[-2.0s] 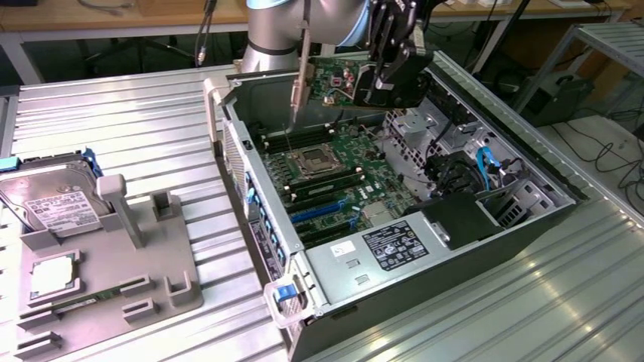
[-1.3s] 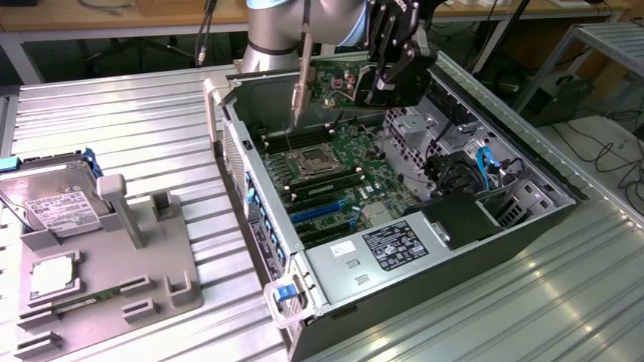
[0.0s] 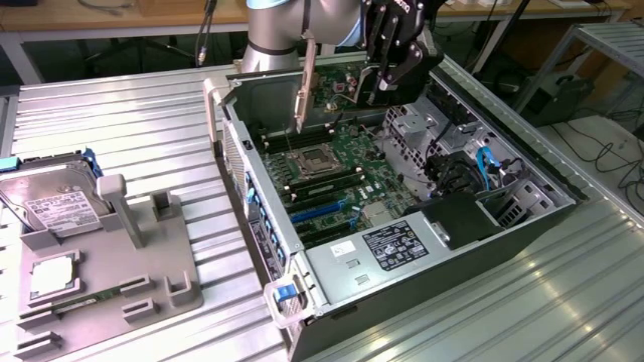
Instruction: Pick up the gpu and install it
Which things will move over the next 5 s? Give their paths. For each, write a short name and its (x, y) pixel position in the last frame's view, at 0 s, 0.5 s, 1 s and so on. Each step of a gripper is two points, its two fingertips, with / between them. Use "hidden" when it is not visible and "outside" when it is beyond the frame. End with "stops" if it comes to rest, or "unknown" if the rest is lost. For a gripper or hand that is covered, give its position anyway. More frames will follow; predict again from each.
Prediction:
green graphics card: (366, 84) (367, 85) (367, 86) (367, 88) (367, 90) (366, 92) (366, 95) (365, 98) (364, 101) stops
gripper: (369, 93)/(376, 102) (369, 93)/(376, 102) (369, 93)/(377, 102) (369, 94)/(377, 102) (369, 94)/(378, 103) (368, 95)/(377, 104) (367, 100)/(375, 109) (366, 104)/(374, 112) (365, 106)/(374, 114) stops

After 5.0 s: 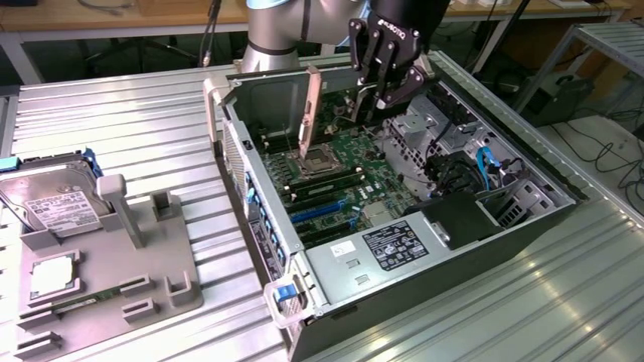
green graphics card: (363, 105) (363, 106) (362, 107) (362, 109) (361, 111) (361, 113) (360, 116) (360, 118) (359, 120) (358, 122) (357, 126)
gripper: (364, 110)/(372, 119) (363, 112)/(372, 120) (363, 113)/(371, 122) (362, 115)/(370, 124) (362, 117)/(370, 125) (361, 118)/(369, 127) (361, 120)/(369, 129) (360, 122)/(368, 130) (360, 123)/(367, 132) stops

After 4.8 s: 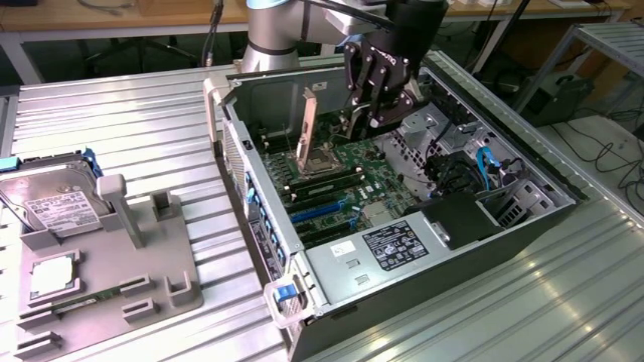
green graphics card: (357, 125) (356, 127) (356, 129) (355, 131) (353, 135) (351, 140) (348, 146) (345, 152) (343, 156) (340, 160) (338, 164)
gripper: (359, 127)/(366, 135) (358, 129)/(366, 137) (357, 131)/(365, 139) (357, 133)/(364, 142) (355, 138)/(363, 146) (353, 143)/(360, 151) (352, 148)/(358, 156) (350, 153)/(356, 161) (348, 157)/(354, 166) (344, 160)/(350, 169) (343, 163)/(349, 172)

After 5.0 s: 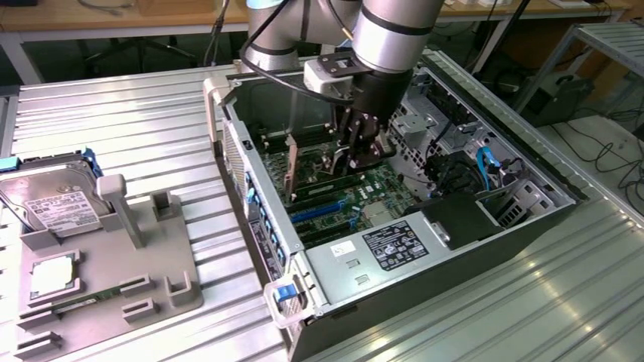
green graphics card: (338, 164) (337, 168) (334, 172) (331, 176) (328, 181) (326, 185) (324, 189) (323, 191) (322, 193) stops
gripper: (343, 163)/(349, 172) (342, 166)/(348, 174) (340, 170)/(345, 179) (335, 175)/(340, 183) (333, 179)/(338, 188) (330, 186)/(335, 194) (329, 189)/(334, 198) (328, 191)/(333, 200) (327, 193)/(331, 202) stops

